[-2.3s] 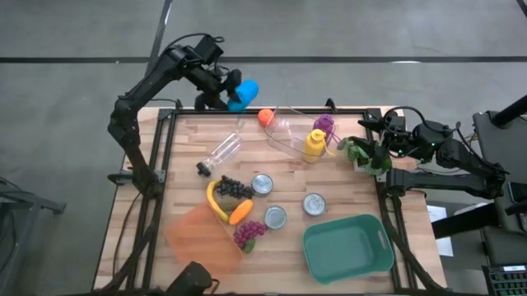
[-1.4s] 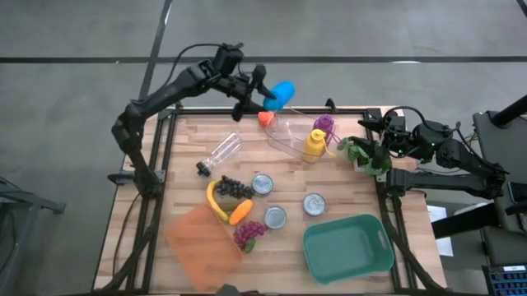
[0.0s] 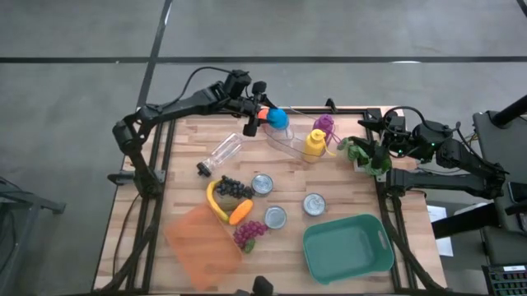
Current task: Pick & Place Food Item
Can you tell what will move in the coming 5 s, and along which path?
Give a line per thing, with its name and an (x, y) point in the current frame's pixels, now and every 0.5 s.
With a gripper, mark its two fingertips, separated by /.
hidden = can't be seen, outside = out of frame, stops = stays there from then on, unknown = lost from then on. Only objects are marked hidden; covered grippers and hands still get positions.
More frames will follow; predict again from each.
blue bottle: (277, 118) (278, 123) (280, 128) (283, 131) (279, 129) (279, 129) (278, 129) (280, 129) stops
robot's left gripper: (274, 122)/(276, 111) (277, 126)/(279, 115) (283, 135)/(285, 123) (283, 135)/(287, 124) (278, 131)/(280, 121) (279, 132)/(281, 120) (278, 134)/(281, 119) (280, 131)/(283, 115) (281, 129)/(284, 113) (282, 125)/(285, 109) (268, 114)/(273, 98)

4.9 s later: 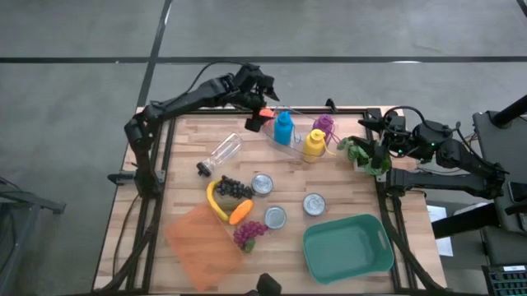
robot's left gripper: (273, 118)/(278, 101) (248, 76)/(262, 78) (226, 94)/(239, 103) (247, 108)/(257, 118) (252, 118)/(264, 128) (224, 120)/(236, 128) (241, 129)/(253, 135) (211, 159)/(223, 167) (193, 170)/(206, 175) (197, 170)/(209, 175) (194, 172)/(205, 179)

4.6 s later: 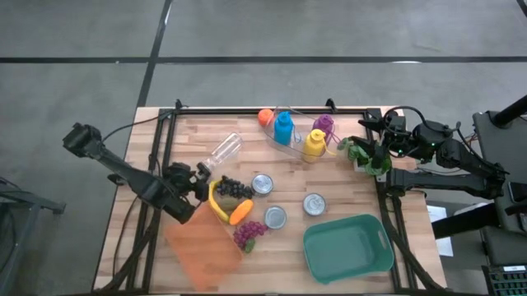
robot's left gripper: (197, 172)/(208, 177) (194, 172)/(205, 179) (193, 172)/(204, 181) (193, 173)/(203, 182) (193, 172)/(204, 179) (201, 179)/(211, 187) (206, 182)/(216, 189) (193, 165)/(205, 172) (188, 161)/(204, 174) (189, 162)/(203, 175) (194, 158)/(207, 171)

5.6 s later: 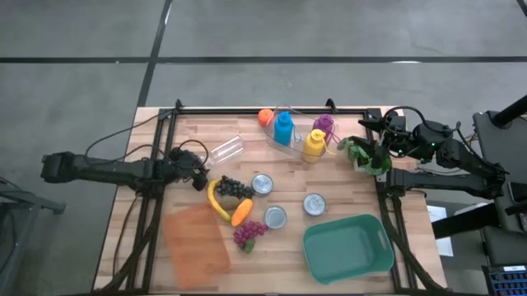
clear bottle with black cap: (220, 154) (222, 154) (224, 153) (221, 155) (216, 157) (221, 152) (223, 147) (212, 155) (204, 166) (199, 173) (197, 178)
robot's left gripper: (198, 156)/(210, 170) (198, 156)/(210, 170) (201, 157)/(211, 169) (205, 158)/(213, 171) (194, 152)/(205, 164) (197, 144)/(211, 154) (203, 146)/(220, 147) (193, 146)/(211, 144) (180, 172)/(197, 162) (177, 172)/(194, 161) (177, 179)/(195, 168)

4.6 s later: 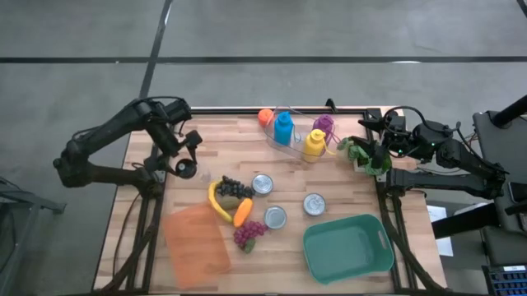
robot's left gripper: (177, 175)/(195, 164) (177, 180)/(195, 169) (178, 182)/(194, 170) (177, 181)/(194, 169) (175, 182)/(196, 168) (176, 181)/(196, 167) (179, 164)/(198, 147) (174, 134)/(194, 131) (180, 139)/(195, 154) (180, 164)/(192, 181) (178, 167)/(189, 186)

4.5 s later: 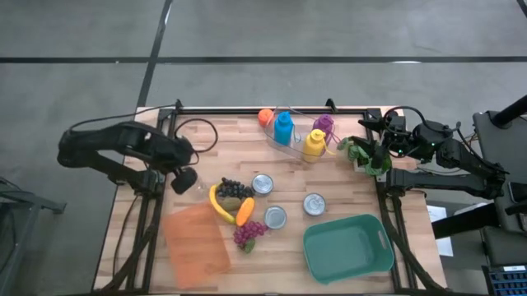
clear bottle with black cap: (193, 183) (193, 183) (193, 183) (193, 183) (193, 183) (193, 183) (193, 182) (194, 178) (204, 158) (225, 115) (250, 96)
robot's left gripper: (180, 164)/(192, 181) (178, 167)/(189, 186) (180, 163)/(191, 182) (180, 166)/(191, 185) (182, 166)/(192, 185) (183, 167)/(193, 186) (183, 169)/(191, 185) (183, 169)/(191, 185) (187, 145)/(197, 161) (205, 105)/(220, 118) (234, 87)/(247, 100)

